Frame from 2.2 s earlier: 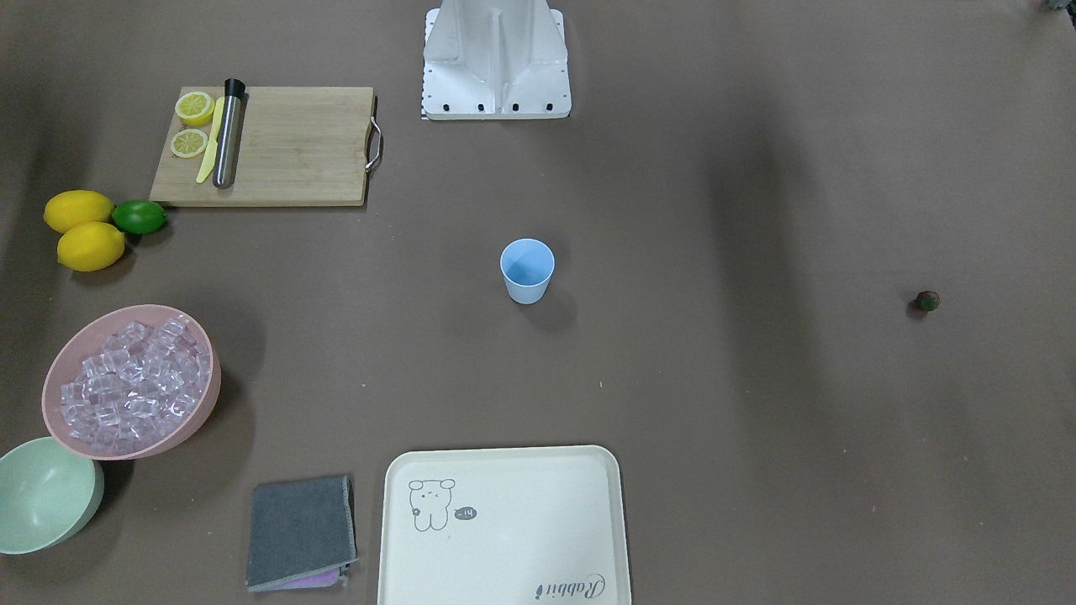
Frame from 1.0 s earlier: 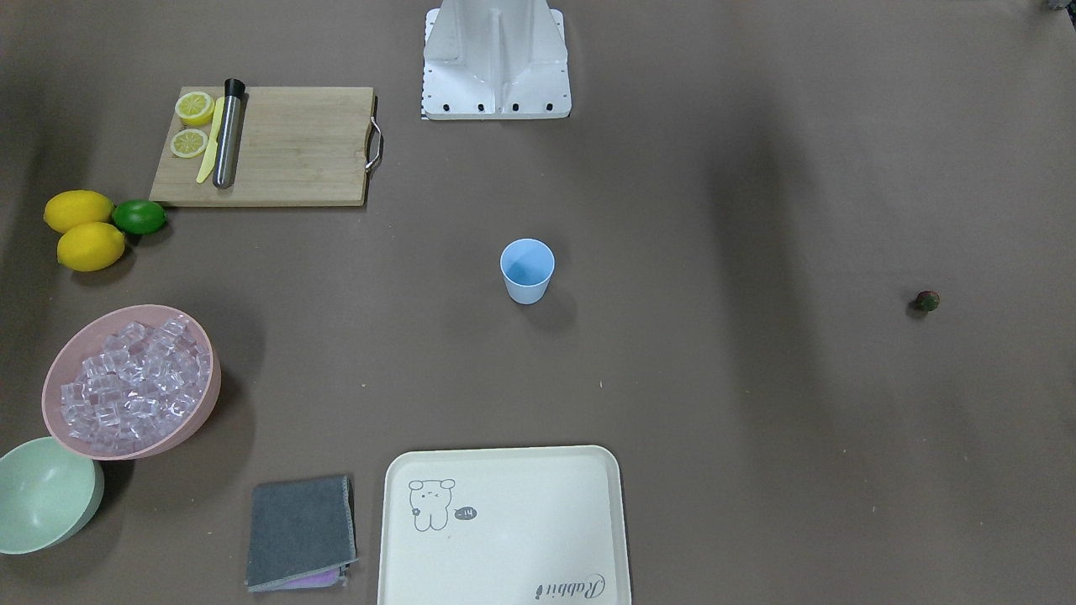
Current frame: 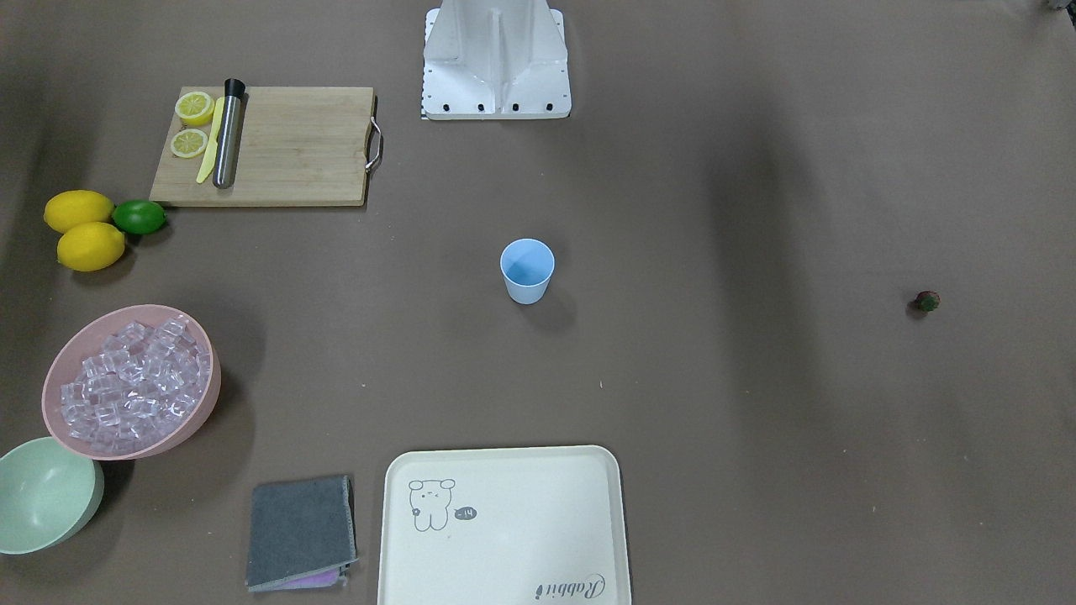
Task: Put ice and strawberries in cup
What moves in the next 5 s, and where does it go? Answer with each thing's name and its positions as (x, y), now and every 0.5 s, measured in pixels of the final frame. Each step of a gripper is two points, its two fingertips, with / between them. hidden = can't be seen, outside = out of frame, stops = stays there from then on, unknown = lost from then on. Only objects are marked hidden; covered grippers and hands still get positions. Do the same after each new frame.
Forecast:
robot's right gripper: outside outside outside outside outside (124, 312)/(44, 314) (198, 346)/(128, 349) (200, 359)/(132, 362) (185, 371)/(115, 377) (201, 370)/(135, 377) (196, 372)/(139, 378)

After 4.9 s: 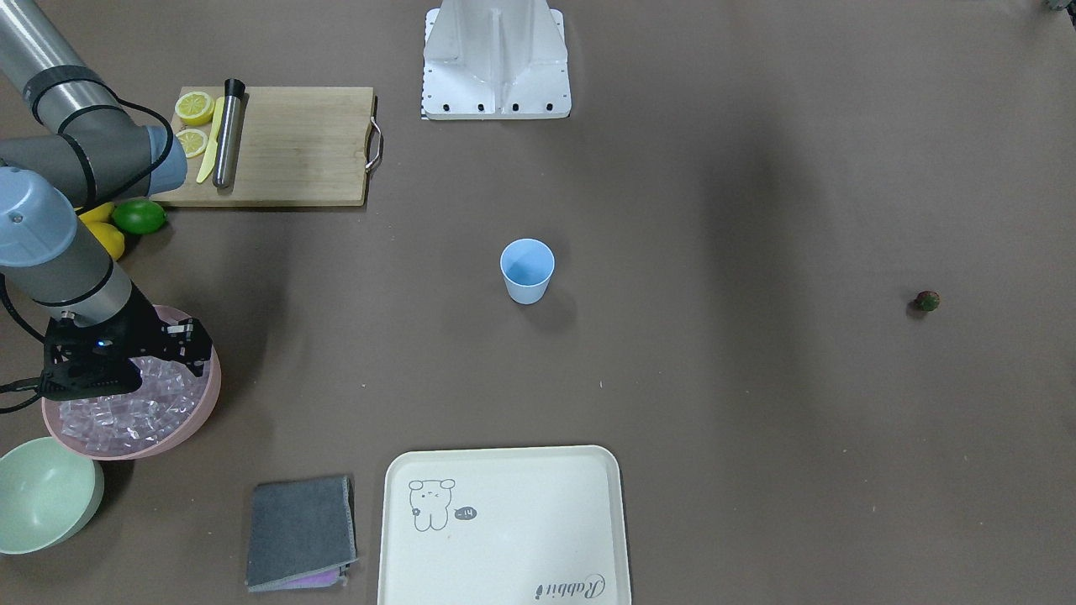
clear ice cube: (141, 380) (141, 382) (140, 384) (192, 374) (314, 338) (461, 280) hidden hidden hidden hidden hidden
robot's right gripper: (198, 371)/(138, 378) (187, 373)/(144, 378) (169, 379)/(148, 381) (163, 378)/(141, 381) (368, 321)/(348, 324) (502, 264)/(484, 266) (527, 249)/(509, 251) (548, 242)/(505, 246) (514, 197)/(445, 202) (252, 255)/(173, 268) (141, 340)/(58, 355)

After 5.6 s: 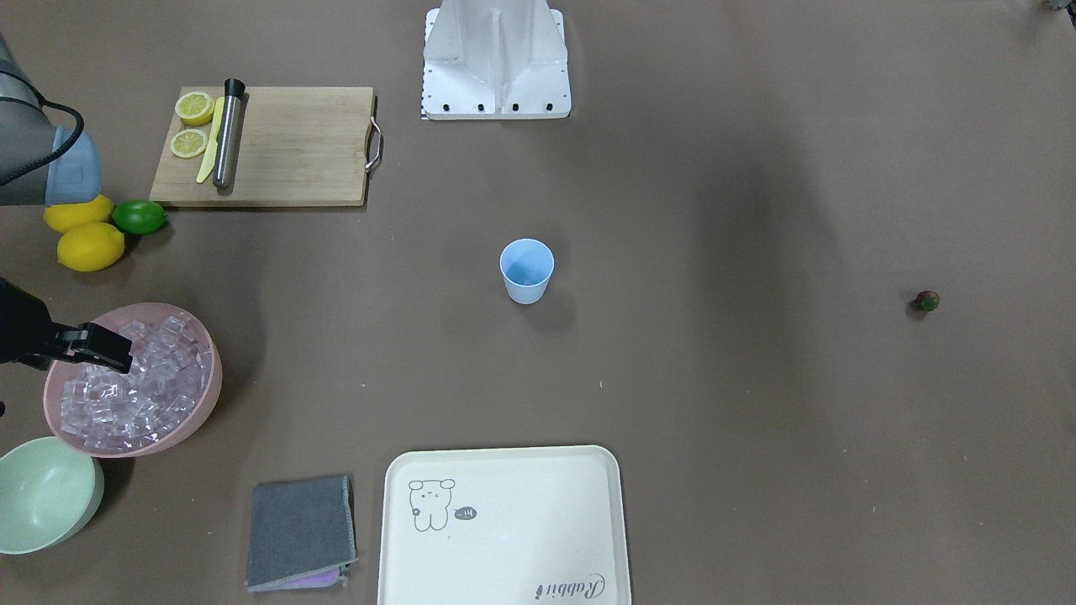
clear ice cube: (158, 346) (158, 346) (158, 346) (159, 346) (160, 345) (161, 345) (161, 345) (198, 334) (315, 298) (433, 262) (521, 240)
robot's right gripper: (127, 364)/(53, 361) (178, 349)/(112, 335) (191, 342)/(135, 327) (181, 341)/(140, 330) (186, 338)/(146, 327) (196, 333)/(156, 322) (191, 329)/(171, 324) (171, 323)/(150, 318) (225, 266)/(201, 264) (447, 221)/(426, 223) (541, 248)/(520, 248)

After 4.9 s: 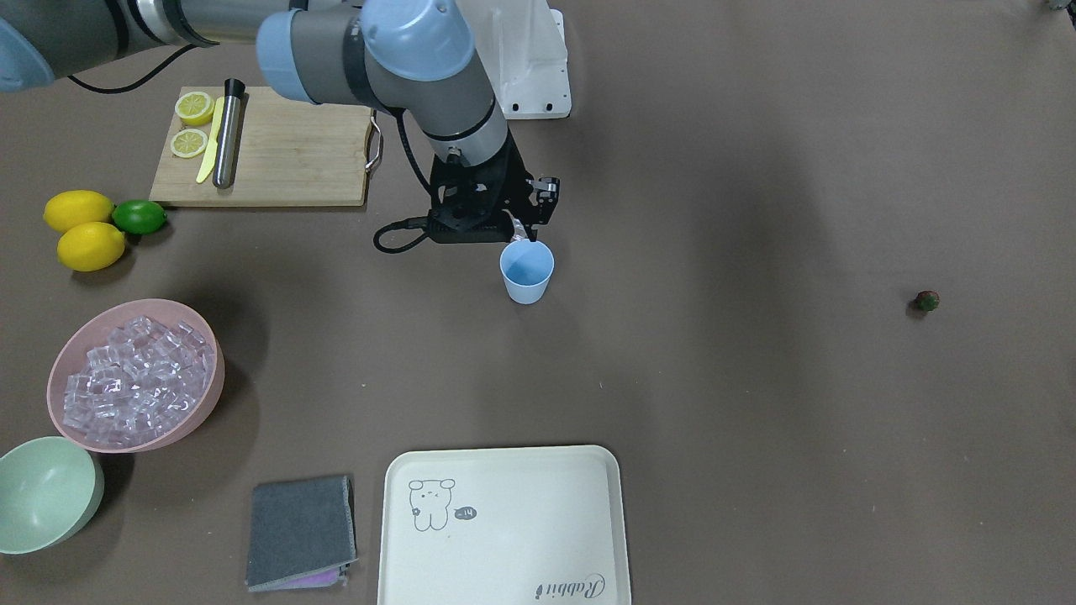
clear ice cube: (519, 235) (524, 251) (529, 268) stops
robot's right gripper: (531, 239)/(510, 239) (542, 263)/(522, 263) (539, 257)/(519, 257) (558, 241)/(498, 240) (392, 249)/(319, 245) (149, 315)/(59, 327) (90, 346)/(2, 346) (138, 351)/(55, 360) (159, 363)/(82, 392) (153, 344)/(83, 382) (142, 346)/(75, 386)

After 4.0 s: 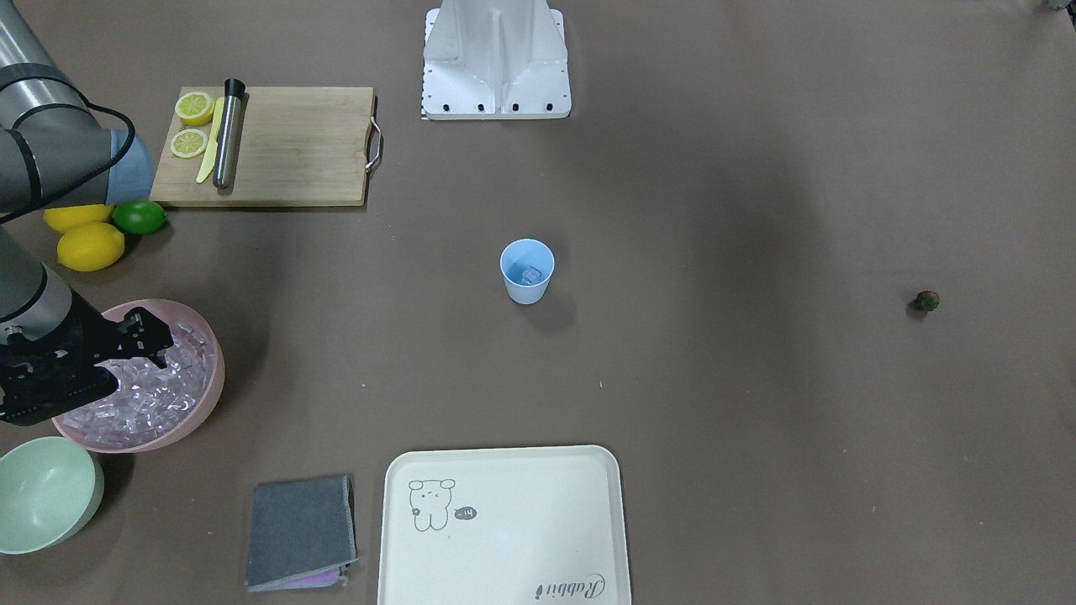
clear ice cube: (134, 365) (134, 365) (134, 365) (134, 365) (134, 365) (135, 365) (135, 366) (136, 367) (158, 359) (261, 317) (388, 275)
robot's right gripper: (160, 362)/(83, 392) (150, 343)/(81, 382) (142, 346)/(76, 386) (147, 351)/(101, 379) (155, 351)/(113, 376) (153, 353)/(111, 379) (157, 350)/(116, 375) (147, 357)/(129, 368) (139, 359)/(122, 368) (212, 320)/(194, 328) (432, 243)/(415, 246)

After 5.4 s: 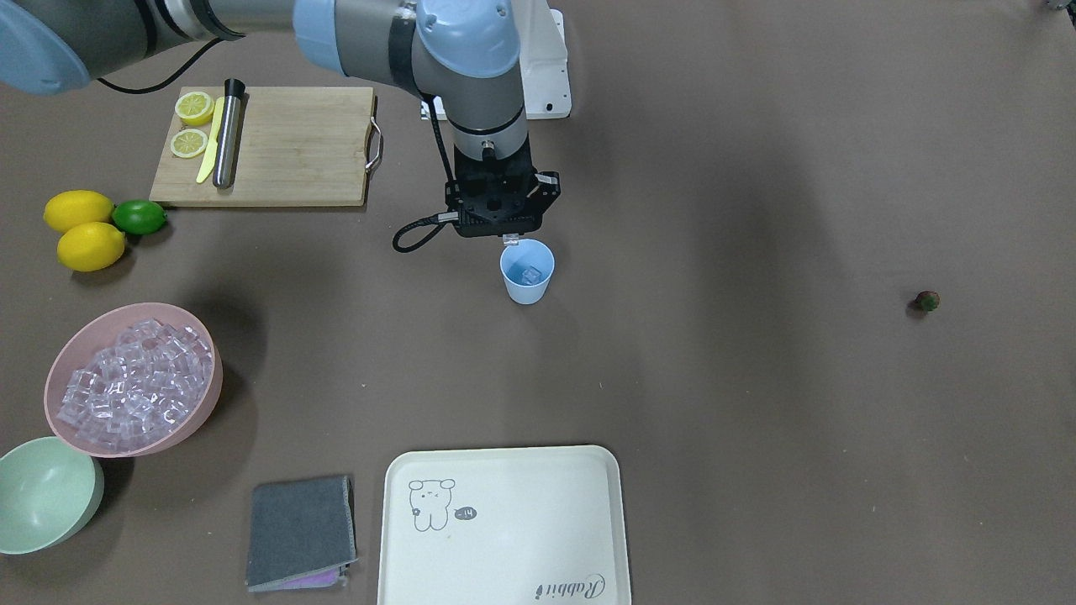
clear ice cube: (513, 239) (522, 266) stops
small strawberry: (926, 301) (926, 301) (926, 301) (926, 301) (926, 301) (926, 301) (926, 301) (926, 301) (931, 302) (951, 306) (971, 310)
robot's left gripper: outside outside outside outside outside/(1028, 265) (1028, 296)/(960, 278) (996, 311)/(936, 293) (969, 313)/(913, 294) (950, 312)/(906, 296) (937, 311)/(918, 305) (983, 322)/(963, 314)
robot's right gripper: (517, 232)/(501, 233) (529, 258)/(514, 259) (536, 255)/(516, 256) (548, 241)/(486, 245) (413, 228)/(341, 237) (308, 245)/(235, 257) (293, 251)/(220, 263) (292, 252)/(219, 264) (292, 253)/(220, 264) (297, 253)/(224, 265) (301, 252)/(229, 264)

